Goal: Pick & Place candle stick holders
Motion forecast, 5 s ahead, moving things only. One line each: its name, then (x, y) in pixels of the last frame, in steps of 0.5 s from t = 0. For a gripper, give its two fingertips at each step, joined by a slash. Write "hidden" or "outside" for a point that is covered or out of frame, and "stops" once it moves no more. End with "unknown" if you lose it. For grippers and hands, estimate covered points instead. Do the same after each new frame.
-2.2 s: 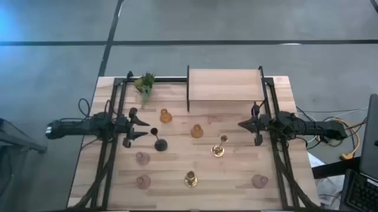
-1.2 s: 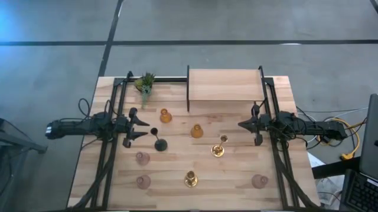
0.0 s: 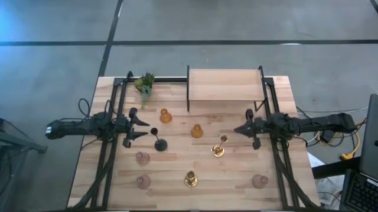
tall gold candlestick holder: (219, 147) (219, 147) (219, 147) (219, 147) (221, 147) (225, 132) (228, 104) (231, 82) (238, 72) (250, 62) (254, 62)
robot's right gripper: (233, 131)/(233, 130) (232, 137)/(230, 131) (226, 143)/(224, 138) (218, 146)/(216, 143) (218, 143)/(218, 143) (218, 126)/(218, 126) (224, 94)/(224, 94) (229, 70)/(229, 69) (239, 55)/(240, 55) (252, 51)/(252, 51) (257, 50)/(257, 50)

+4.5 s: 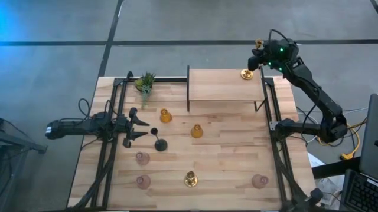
robot's right gripper: (253, 50)/(253, 50) (257, 50)/(257, 50) (257, 50)/(257, 50) (256, 51)/(257, 50) (256, 52)/(257, 51) (255, 55)/(261, 53) (254, 60)/(261, 56) (253, 65)/(259, 61) (254, 70)/(258, 66) (256, 91)/(258, 88) (267, 106)/(267, 103)

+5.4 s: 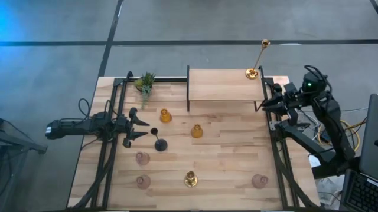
robot's right gripper: (262, 108)/(260, 105) (254, 110)/(252, 108) (237, 121)/(235, 119) (221, 131)/(221, 131) (228, 143)/(228, 143) (237, 153)/(237, 153) (251, 157)/(251, 157) (270, 172)/(270, 172) (268, 175)/(269, 174) (267, 177)/(272, 173) (264, 179)/(267, 176)

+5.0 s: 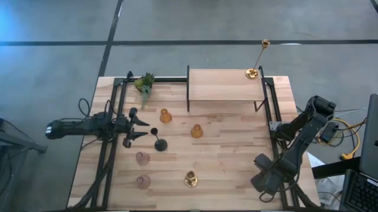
pink glass candle holder: hidden hidden hidden (233, 124) (231, 108) (228, 89) (225, 85) stops
robot's right gripper: (264, 179)/(267, 176) (262, 180)/(263, 179) (249, 164)/(249, 164) (234, 135)/(234, 135) (233, 99)/(233, 99) (231, 85)/(231, 85) (227, 82)/(227, 81) (227, 83)/(228, 81) (227, 81)/(228, 78) (229, 75)/(230, 71) (231, 97)/(232, 94)

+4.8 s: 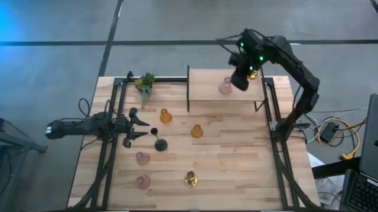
pink glass candle holder: (225, 87) (225, 87) (225, 87) (225, 87) (225, 87) (225, 81) (225, 77) (225, 76) (225, 74) stops
robot's right gripper: (230, 83)/(231, 79) (231, 93)/(231, 90) (229, 87)/(229, 85) (228, 86)/(229, 82) (226, 87)/(226, 83) (228, 79)/(228, 77) (228, 74)/(228, 73) (227, 72)/(227, 71) (226, 70)/(226, 68) stops

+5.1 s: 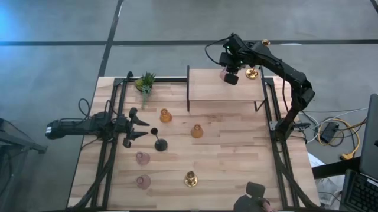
robot's right gripper: (227, 69)/(228, 68) (227, 70)/(228, 67) (226, 70)/(228, 65) (227, 79)/(227, 74) (217, 106)/(217, 103) (212, 117)/(211, 114) (205, 124)/(204, 121) (205, 133)/(203, 128) (202, 133)/(200, 129) (199, 130)/(197, 125) (197, 133)/(195, 129)

